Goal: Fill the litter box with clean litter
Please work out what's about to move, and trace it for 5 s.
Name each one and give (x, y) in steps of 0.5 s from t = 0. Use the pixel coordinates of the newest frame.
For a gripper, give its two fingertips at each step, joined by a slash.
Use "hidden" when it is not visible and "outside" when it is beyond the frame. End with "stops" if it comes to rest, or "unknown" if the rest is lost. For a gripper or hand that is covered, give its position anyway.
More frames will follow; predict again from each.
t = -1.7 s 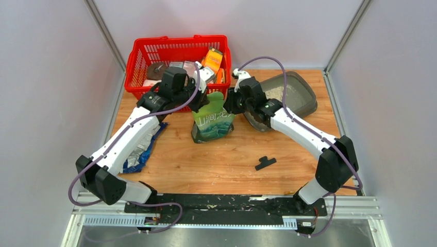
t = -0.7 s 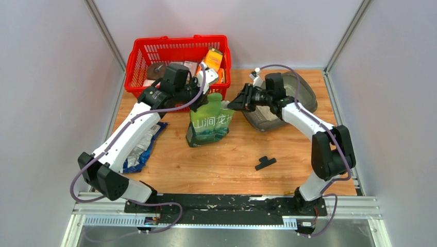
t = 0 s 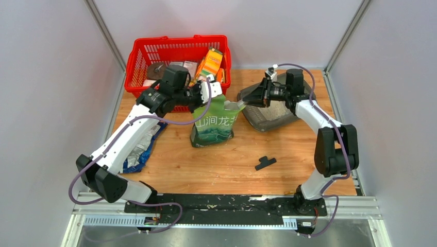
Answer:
clear plastic scoop: (234, 106) (236, 106) (240, 107) (243, 106) (246, 102) (250, 96) (268, 85) (292, 84) (301, 90) (294, 86) (253, 93)
robot's right gripper: (243, 99)/(244, 101) (248, 98)/(249, 100) (251, 98)/(252, 100) (256, 99)/(256, 101) (264, 96)/(264, 98) (266, 90)/(265, 93) (290, 75)/(289, 78) (311, 78)/(311, 80) (314, 87)/(316, 89) (299, 80)/(303, 79) (260, 93)/(262, 90)

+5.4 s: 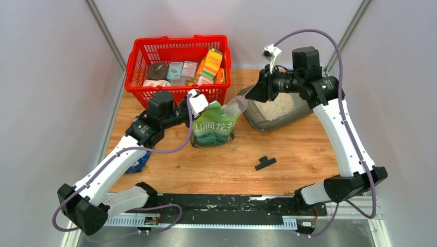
clear plastic scoop: (238, 104) (235, 106) (230, 110) (224, 107) (223, 109) (225, 110) hidden hidden hidden (225, 110) (232, 105)
robot's right gripper: (246, 96)/(249, 94) (242, 99)/(244, 95) (234, 107)/(237, 104) (227, 100)/(231, 98) (226, 108)/(230, 106) (223, 108)/(226, 106) (226, 114)/(230, 113) (226, 116)/(229, 115) (223, 117)/(225, 116) (229, 109)/(231, 110) (240, 97)/(241, 99)

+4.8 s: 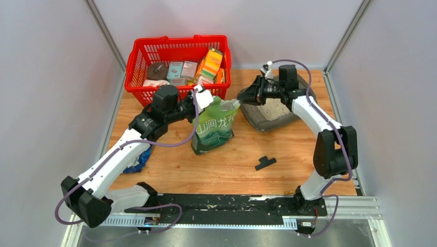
clear plastic scoop: (230, 105) (234, 106) (239, 106) (243, 103) (246, 102) (262, 93) (291, 88) (306, 92) (291, 82) (244, 104) (230, 111)
robot's left gripper: (207, 104)/(207, 104) (207, 105)/(207, 105) (209, 105)/(209, 105) (207, 106)/(207, 106) (206, 106)/(206, 106) (205, 106)/(205, 106) (205, 106)/(205, 106) (204, 108)/(204, 108) (203, 111)/(203, 111) stops
robot's right gripper: (238, 98)/(239, 100) (244, 97)/(245, 99) (252, 96)/(252, 98) (257, 93)/(257, 95) (262, 95)/(262, 97) (278, 86)/(277, 89) (311, 84)/(311, 87) (318, 85)/(321, 87) (293, 70)/(297, 70) (247, 95)/(249, 93) (237, 100)/(238, 96)

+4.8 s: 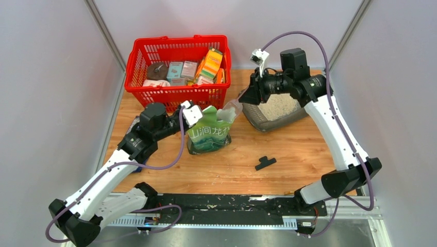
clear plastic scoop: (231, 110) (227, 114) (222, 114) hidden hidden hidden hidden hidden hidden (229, 112) (232, 112)
robot's left gripper: (201, 114)/(201, 114) (201, 114)/(201, 114) (200, 111)/(200, 111) (201, 111)/(201, 111) (201, 111)/(201, 111) (203, 109)/(203, 109) (207, 109)/(207, 109) (208, 107)/(208, 107) (210, 107)/(210, 107) (209, 109)/(209, 109) (205, 115)/(205, 115)
robot's right gripper: (239, 100)/(241, 97) (230, 108)/(232, 105) (226, 105)/(229, 103) (219, 112)/(223, 110) (217, 115)/(219, 113) (222, 114)/(225, 112) (225, 115)/(228, 113) (223, 114)/(225, 112) (224, 117)/(226, 117) (238, 106)/(239, 108) (244, 100)/(245, 102)

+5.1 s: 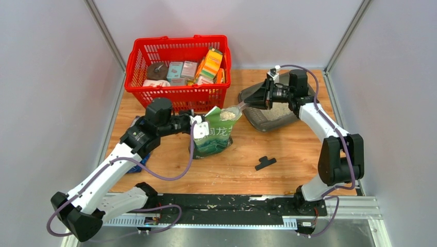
clear plastic scoop: (233, 112) (236, 112) (239, 110) (241, 107) (244, 103) (250, 96) (273, 79) (292, 86) (303, 86) (291, 90) (269, 118)
robot's right gripper: (245, 101)/(246, 103) (249, 101)/(249, 103) (256, 97)/(256, 99) (260, 94)/(260, 96) (261, 91)/(260, 93) (266, 86)/(266, 88) (297, 69)/(296, 71) (315, 76)/(316, 78) (320, 76)/(323, 77) (301, 80)/(305, 79) (276, 89)/(280, 88)

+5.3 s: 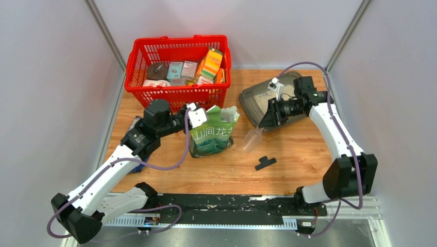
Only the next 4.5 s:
robot's left gripper: (206, 114)/(206, 114) (204, 116)/(204, 116) (204, 116)/(204, 116) (205, 116)/(205, 116) (206, 115)/(206, 115) (207, 116)/(207, 116) (178, 96)/(181, 99) (193, 106)/(194, 107) (213, 102)/(213, 103) (224, 104)/(224, 105)
robot's right gripper: (259, 126)/(261, 125) (250, 128)/(257, 127) (244, 116)/(253, 115) (230, 121)/(236, 120) (230, 128)/(234, 122) (225, 134)/(228, 125) (224, 128)/(226, 122) (223, 127)/(225, 121) stops

